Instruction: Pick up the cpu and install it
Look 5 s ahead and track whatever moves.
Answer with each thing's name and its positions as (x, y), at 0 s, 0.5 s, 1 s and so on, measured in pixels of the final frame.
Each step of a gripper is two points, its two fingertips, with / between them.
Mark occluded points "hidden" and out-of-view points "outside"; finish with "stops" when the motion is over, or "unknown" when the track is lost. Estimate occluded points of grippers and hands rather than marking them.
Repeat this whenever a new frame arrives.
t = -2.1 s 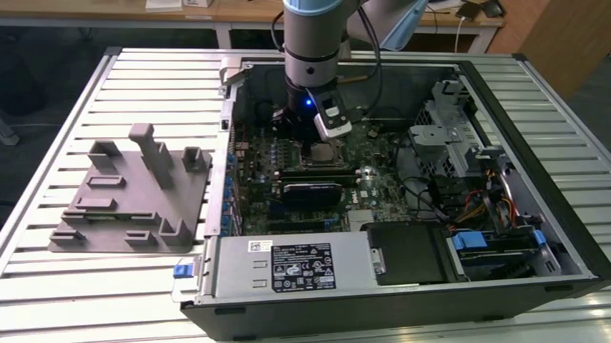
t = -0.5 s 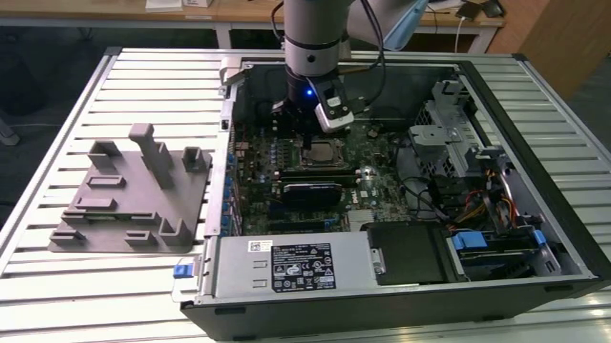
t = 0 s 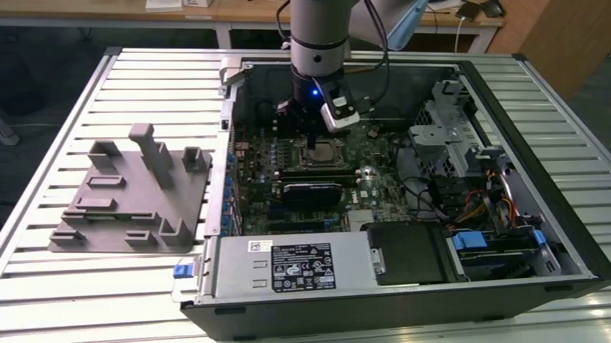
gripper: (310, 149)/(310, 149) (316, 149)/(316, 149) (322, 149)/(321, 149) (322, 148)/(322, 148) (323, 144)/(323, 144) (324, 140)/(324, 140) (324, 139)/(324, 139) (324, 139)/(324, 139) (324, 139)/(324, 139) (319, 139)/(318, 139) (312, 139)/(312, 139)

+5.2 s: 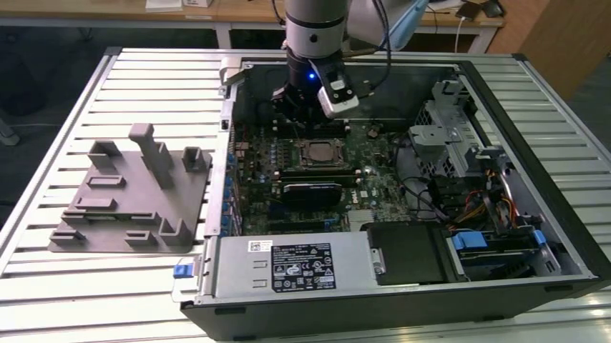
metal CPU socket locking lever: (294, 129) (294, 129) (294, 129) (294, 129) (294, 129) (294, 129) (294, 129) (295, 128) (298, 128) (303, 130) (309, 131)
gripper: (310, 139)/(309, 139) (303, 139)/(303, 139) (295, 140)/(294, 140) (290, 137)/(290, 137) (287, 132)/(286, 132) (284, 127)/(284, 127) (284, 124)/(283, 124) (284, 124)/(284, 124) (290, 124)/(290, 124) (298, 124)/(298, 124) (306, 124)/(306, 124)

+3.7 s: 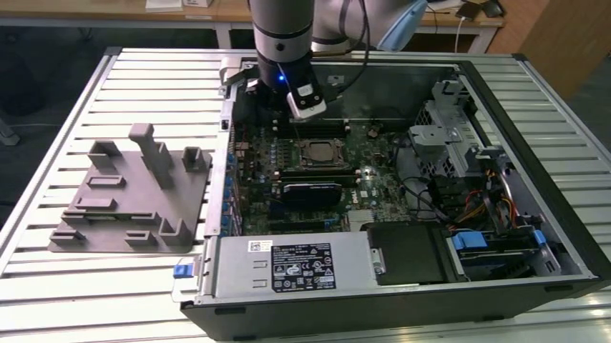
metal CPU socket locking lever: (295, 128) (300, 129) (305, 130) (311, 131) (316, 132) stops
gripper: (286, 124)/(285, 124) (293, 124)/(293, 124) (302, 124)/(301, 124) (308, 124)/(308, 124) (309, 124)/(308, 124) (310, 124)/(309, 124) (313, 125)/(313, 125) (315, 127)/(314, 127) (315, 129)/(315, 129) stops

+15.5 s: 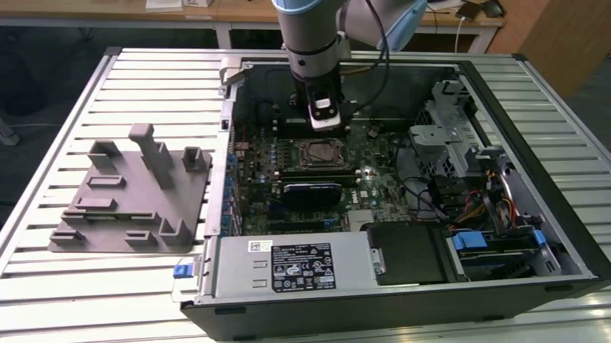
gripper: (326, 137)/(325, 137) (326, 132)/(326, 132) (327, 128)/(327, 128) (327, 127)/(327, 127) (327, 127)/(327, 127) (325, 130)/(325, 130) (323, 133)/(322, 133) (321, 139)/(321, 139) (322, 145)/(321, 145) (322, 150)/(321, 150) (322, 153)/(321, 153)

